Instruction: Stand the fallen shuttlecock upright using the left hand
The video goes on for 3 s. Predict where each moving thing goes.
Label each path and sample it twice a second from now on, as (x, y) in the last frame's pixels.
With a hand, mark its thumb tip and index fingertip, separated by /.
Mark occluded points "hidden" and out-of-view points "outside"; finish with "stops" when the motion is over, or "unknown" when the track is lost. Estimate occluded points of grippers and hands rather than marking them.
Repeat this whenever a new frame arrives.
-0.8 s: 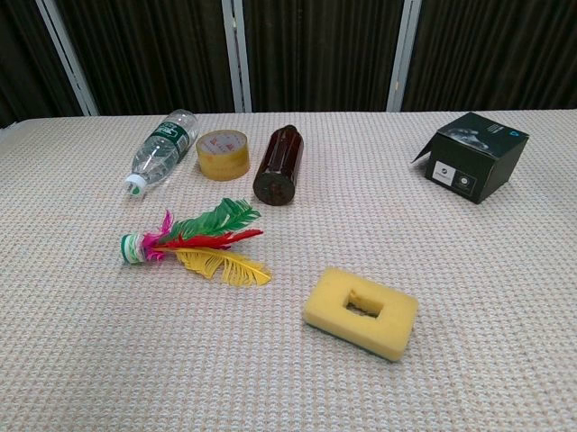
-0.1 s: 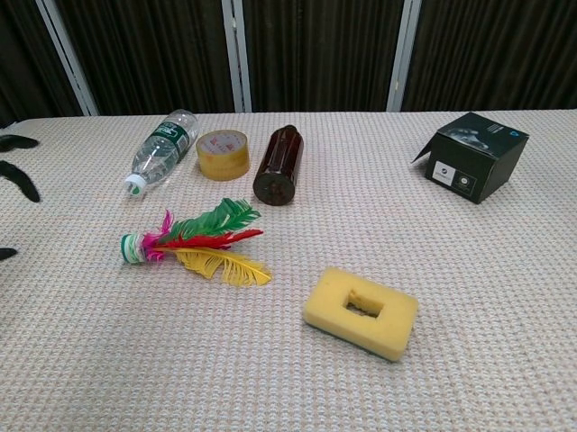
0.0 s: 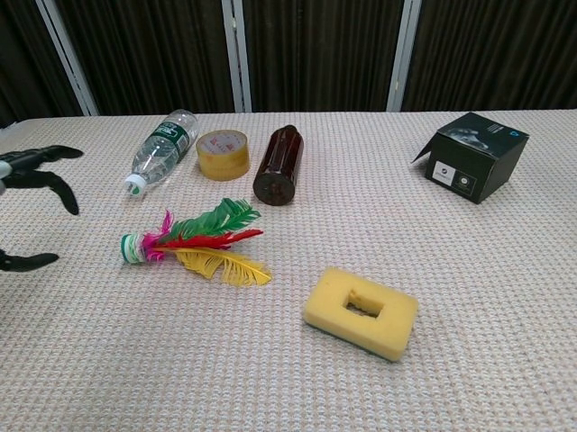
colourful feather shuttlecock: (195, 245) (195, 245) (195, 245) (192, 240) (153, 220) (83, 203) (83, 203)
left robot hand: (58, 257)/(76, 213) (149, 254)/(164, 221) (225, 253)/(236, 230) (232, 248)/(237, 230) (161, 214)/(161, 186) (21, 184)/(18, 175) outside

